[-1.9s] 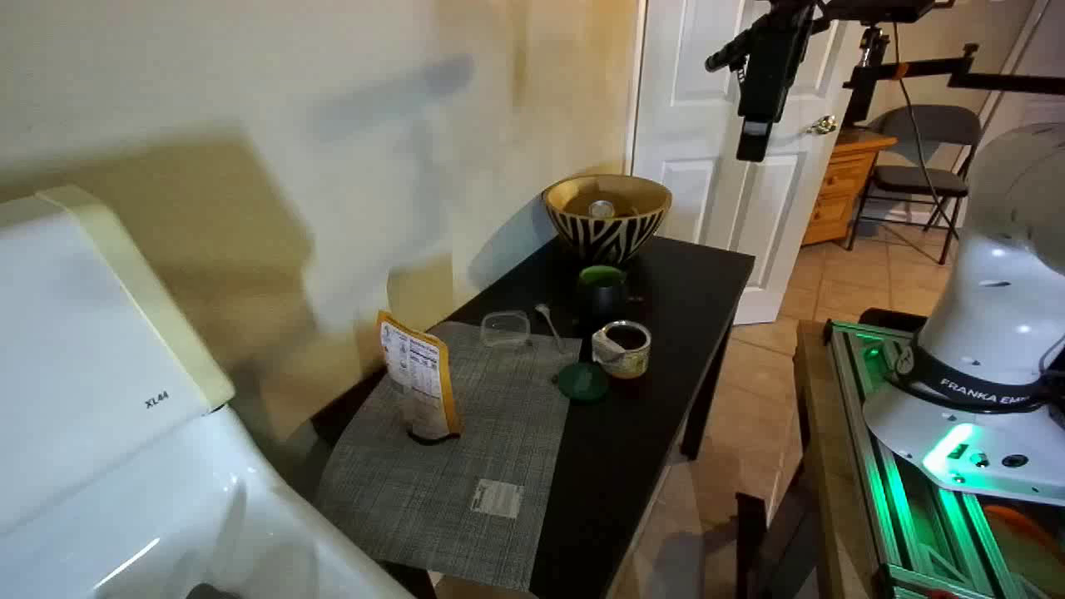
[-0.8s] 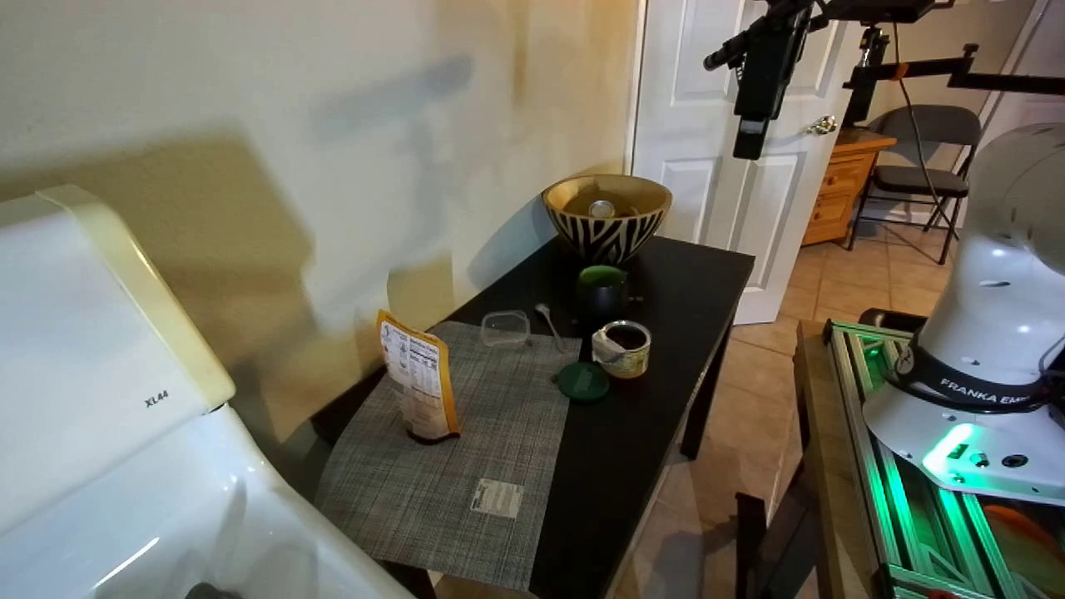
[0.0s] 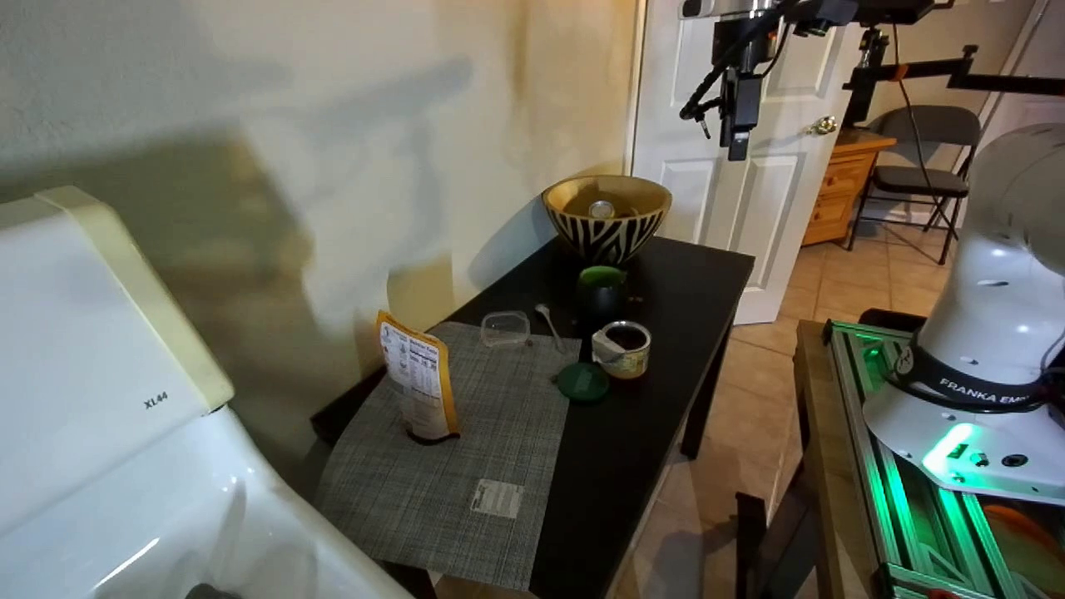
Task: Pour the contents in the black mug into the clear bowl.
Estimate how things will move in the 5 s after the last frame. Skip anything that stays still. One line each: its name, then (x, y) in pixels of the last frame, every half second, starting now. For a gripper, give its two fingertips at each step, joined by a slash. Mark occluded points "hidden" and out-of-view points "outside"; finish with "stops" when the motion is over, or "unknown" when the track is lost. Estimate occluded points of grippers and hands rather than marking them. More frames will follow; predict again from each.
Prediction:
gripper: (726, 147)/(736, 160) (715, 159)/(729, 169) (715, 158)/(730, 168) (709, 158)/(714, 170) (667, 173)/(647, 184) (644, 185)/(612, 193) (650, 193)/(610, 202) (653, 200)/(610, 205) (671, 234)/(625, 237) (683, 248)/(637, 250) (663, 247)/(618, 246)

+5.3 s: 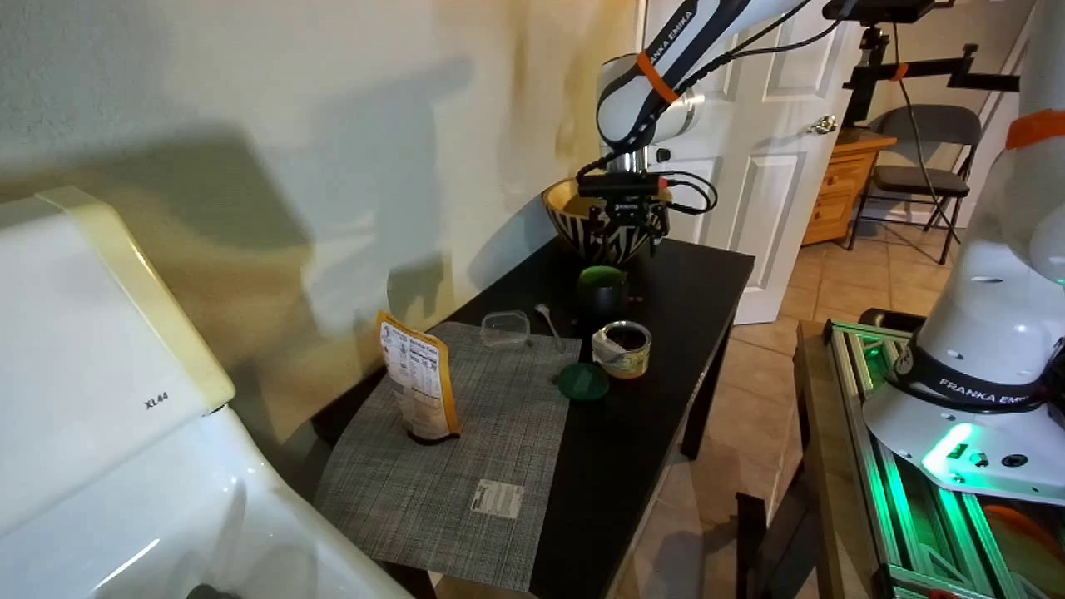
black mug with green interior: (602, 291) (602, 291) (602, 291) (602, 291) (601, 291) (599, 291) (600, 291) (599, 283) (608, 269) stops
gripper: (652, 255)/(609, 254) (650, 261)/(608, 261) (640, 267)/(600, 261) (632, 283)/(599, 273) (634, 287)/(598, 276) (627, 287)/(606, 281) (622, 283)/(614, 281) (618, 272)/(609, 270) (621, 250)/(612, 250) stops

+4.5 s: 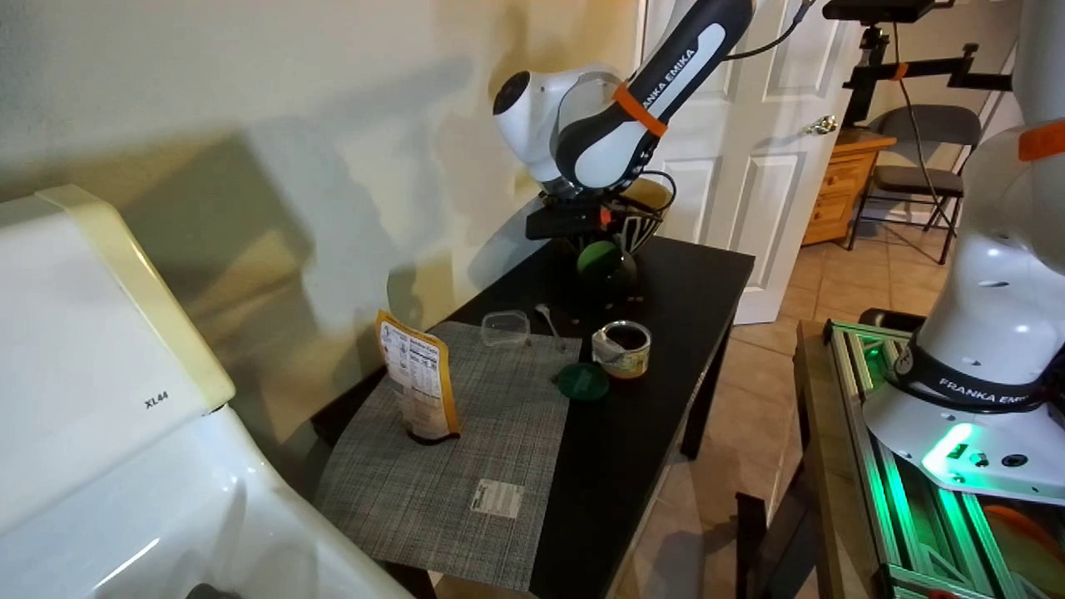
black mug with green interior: (607, 268) (611, 265) (608, 261) (585, 255) (565, 250) (557, 244) (547, 237) (537, 231) (528, 224) (522, 217) (519, 210)
gripper: (616, 241)/(607, 242) (615, 244)/(606, 246) (616, 228)/(606, 230) (583, 224)/(573, 225) (571, 226)/(561, 226) (549, 217)/(539, 217) (521, 219)/(511, 220) (519, 207)/(508, 209) (514, 195)/(504, 197) (499, 195)/(488, 196) (500, 195)/(489, 197)

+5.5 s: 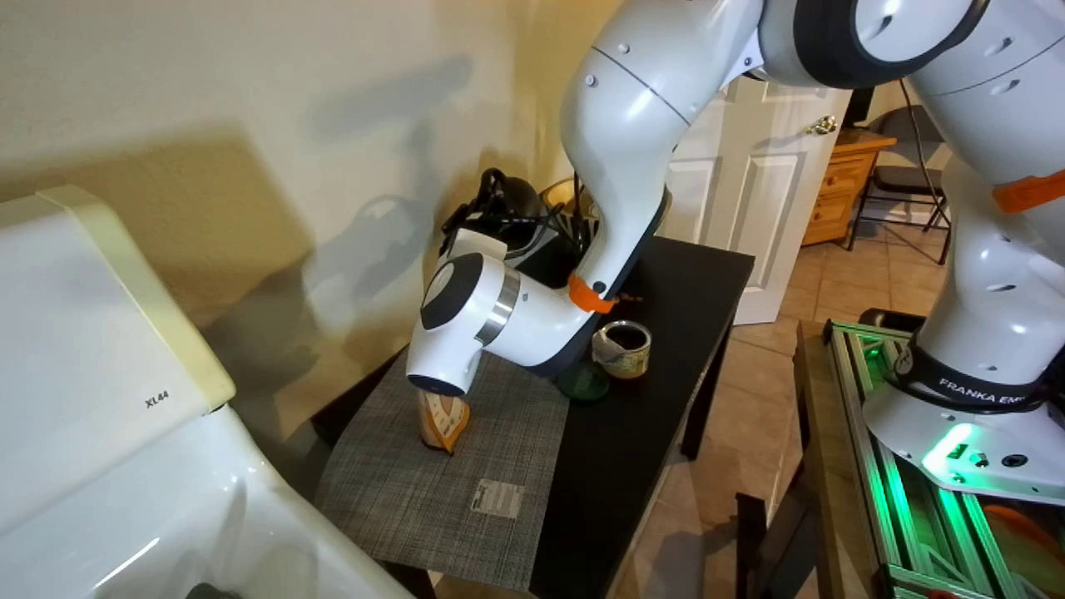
black mug with green interior: (516, 203) (515, 194) (513, 187) (510, 183) (513, 180) (541, 195) (580, 227) (581, 235) (553, 241) (520, 247) (524, 260)
gripper: (495, 183)/(484, 186) (493, 177)/(483, 181) (487, 173)/(478, 177) (483, 169)/(474, 174) (484, 167)/(475, 172) (528, 163)/(518, 166) (580, 185)/(570, 186) (610, 208)/(601, 206) (576, 210)/(568, 207) (539, 225)/(531, 222) (551, 244)/(543, 240)

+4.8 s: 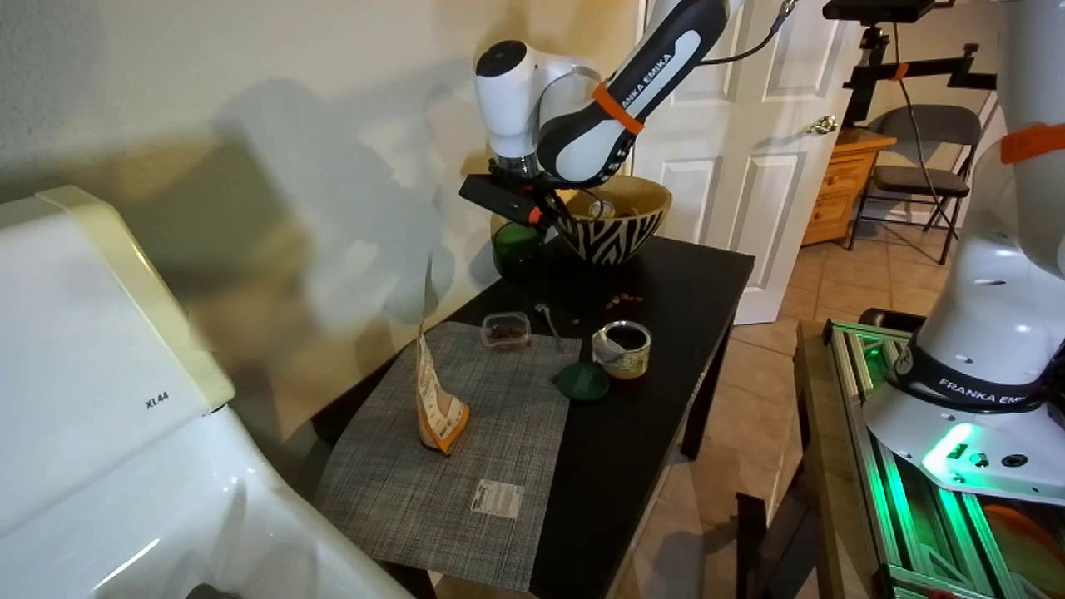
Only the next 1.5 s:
black mug with green interior: (519, 251) (532, 267) (545, 265) (553, 270)
gripper: (542, 230)/(534, 227) (559, 255)/(553, 250) (576, 253)/(573, 248) (584, 267)/(583, 262)

